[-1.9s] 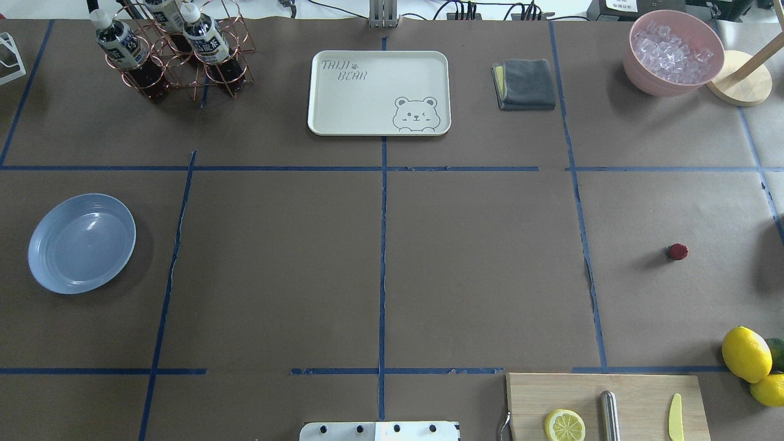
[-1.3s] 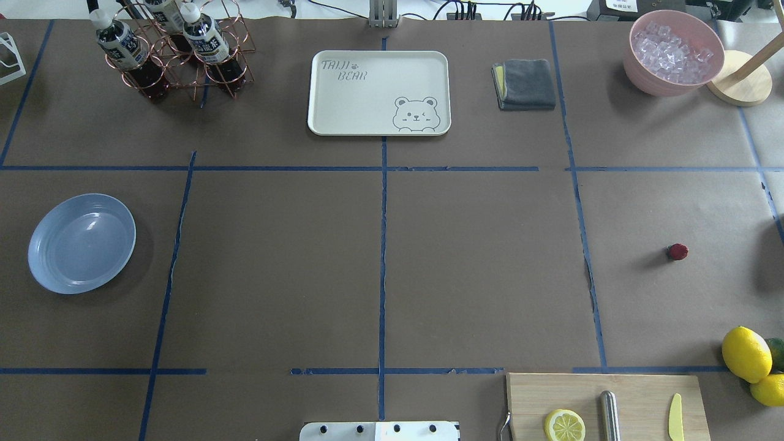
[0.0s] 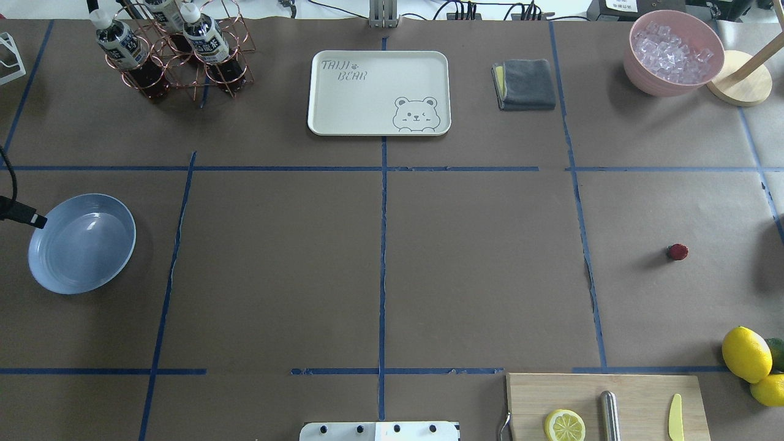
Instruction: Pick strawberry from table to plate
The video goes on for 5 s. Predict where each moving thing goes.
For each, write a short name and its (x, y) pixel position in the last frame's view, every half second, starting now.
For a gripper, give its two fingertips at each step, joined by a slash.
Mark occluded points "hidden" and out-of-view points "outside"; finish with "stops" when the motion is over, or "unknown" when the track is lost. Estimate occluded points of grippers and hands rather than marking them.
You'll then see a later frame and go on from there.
blue plate: (82, 243) (82, 243) (97, 238) (180, 215) (325, 233) (396, 261) (394, 261) stops
robot's left gripper: (6, 215)/(40, 223) (34, 229)/(66, 234) (54, 231)/(62, 232) (123, 207)/(125, 207) (277, 232)/(280, 231) (346, 265)/(348, 265) (347, 265)/(350, 264) (344, 261)/(347, 261) (322, 265)/(340, 261) (308, 264)/(342, 256) (308, 263)/(342, 256)
robot's right gripper: outside outside outside outside outside outside outside outside outside (767, 224)/outside (689, 242)/(731, 240)

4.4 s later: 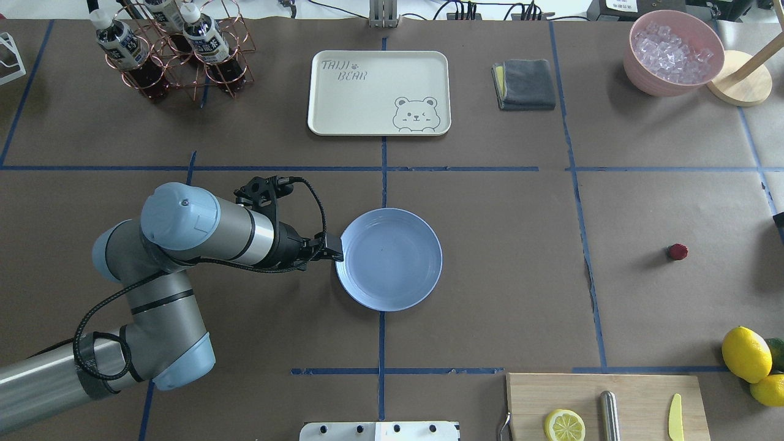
red strawberry: (676, 251) (676, 251) (676, 251) (666, 249) (637, 241) (608, 234) (535, 234) (414, 245) (390, 251) stops
robot's left gripper: (308, 264)/(342, 257) (308, 264)/(342, 256) (307, 264)/(342, 256) (307, 264)/(342, 256) (306, 264)/(341, 255) (307, 263)/(342, 255) (311, 259)/(347, 251) (306, 251)/(343, 242) (297, 248)/(335, 238) (296, 248)/(334, 238) (291, 245)/(330, 235)
robot's right gripper: (779, 222)/outside (696, 240)/(739, 237) (672, 251)/(711, 248) (670, 255)/(700, 253) (670, 253)/(685, 251) (649, 241)/(663, 240) (516, 231)/(530, 236) (401, 244)/(415, 251) (377, 247)/(391, 254) (380, 250)/(395, 257) (380, 245)/(419, 263)

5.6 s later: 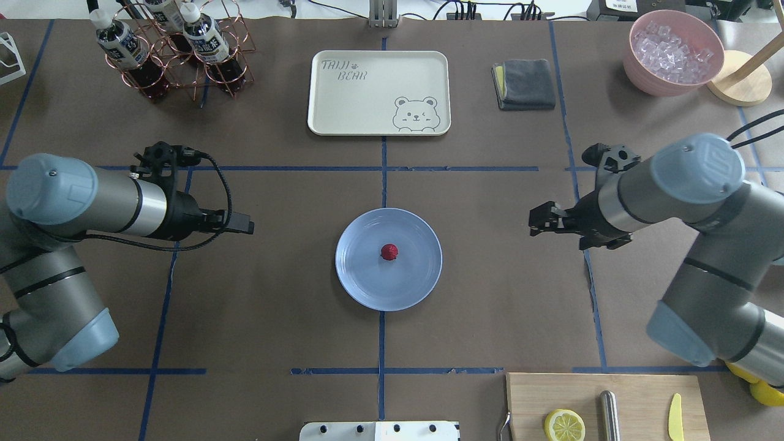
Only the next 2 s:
robot's left gripper: (211, 226)/(250, 228) (80, 185)/(118, 201) outside outside outside
robot's right gripper: (534, 232)/(578, 244) (688, 217)/(735, 217) outside outside outside

